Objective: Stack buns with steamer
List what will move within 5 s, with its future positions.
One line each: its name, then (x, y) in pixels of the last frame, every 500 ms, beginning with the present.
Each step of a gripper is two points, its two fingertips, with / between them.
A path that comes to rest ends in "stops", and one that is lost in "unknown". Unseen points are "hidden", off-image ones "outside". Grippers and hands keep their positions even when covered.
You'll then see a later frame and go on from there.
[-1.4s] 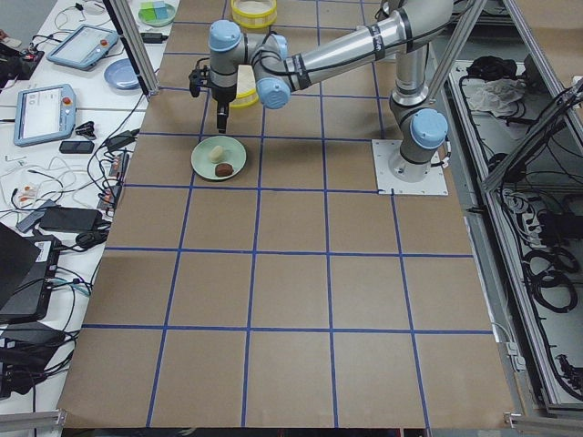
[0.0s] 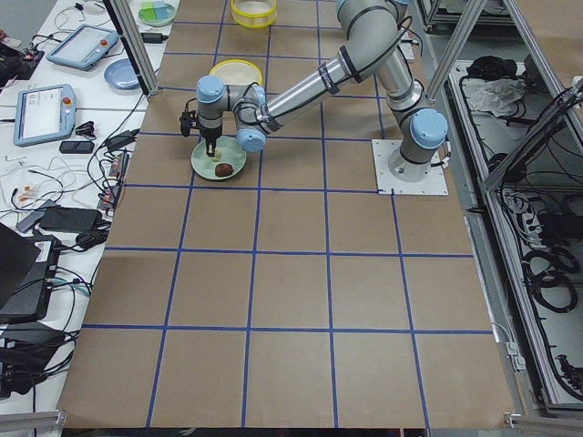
pale cream bun: (216, 154) (219, 128) (223, 103) (226, 77) hidden hidden hidden hidden hidden hidden hidden
yellow steamer tray: (254, 11) (254, 8) (254, 5) (254, 2) (247, 5) (238, 8) (233, 30) (231, 57) (232, 61) (232, 65) (232, 68)
robot's left gripper: (212, 157)/(212, 152) (201, 111)/(200, 108) (213, 76)/(213, 74) (223, 75)/(222, 69) (226, 80)/(222, 59) (219, 102)/(217, 83) (221, 141)/(222, 124) (228, 168)/(229, 152) (222, 176)/(224, 159) (222, 179)/(223, 164) (218, 170)/(218, 166)
robot's right gripper: outside outside outside outside outside outside (245, 20)/(246, 20) (245, 49)/(246, 48) (245, 53)/(246, 52) (245, 56)/(246, 55) (246, 58)/(247, 57)

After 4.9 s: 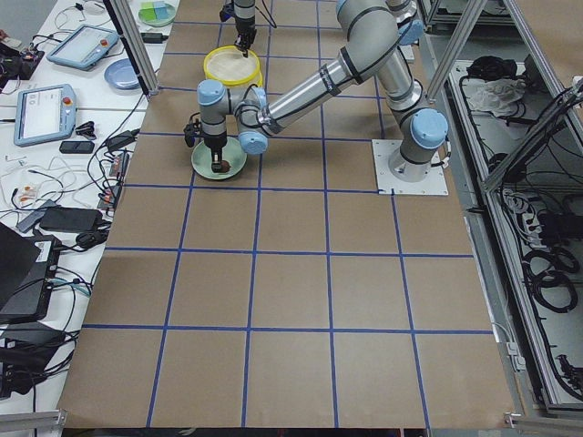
brown bun: (221, 167) (213, 141) (216, 102) (220, 68) (227, 63) (228, 62) (224, 66) (220, 70) stops
robot's left gripper: (219, 172)/(220, 168) (211, 146)/(210, 143) (209, 106)/(208, 103) (217, 69)/(216, 67) (226, 62)/(223, 57) (230, 64)/(222, 44) (225, 70)/(221, 48) (224, 94)/(225, 73) (244, 89)/(248, 70) (257, 89)/(260, 70) (261, 93)/(264, 73)
robot's right gripper: (246, 58)/(247, 57) (248, 59)/(249, 58) (245, 58)/(249, 53) (240, 24)/(249, 14) outside outside outside stops

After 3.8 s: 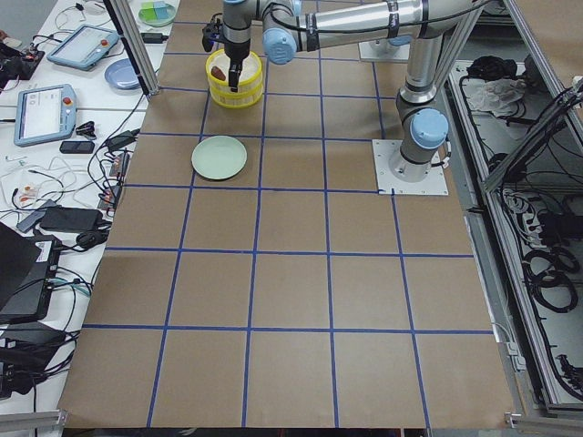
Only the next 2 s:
robot's left gripper: (234, 92)/(238, 72) (254, 88)/(258, 69) (260, 92)/(264, 72) stops

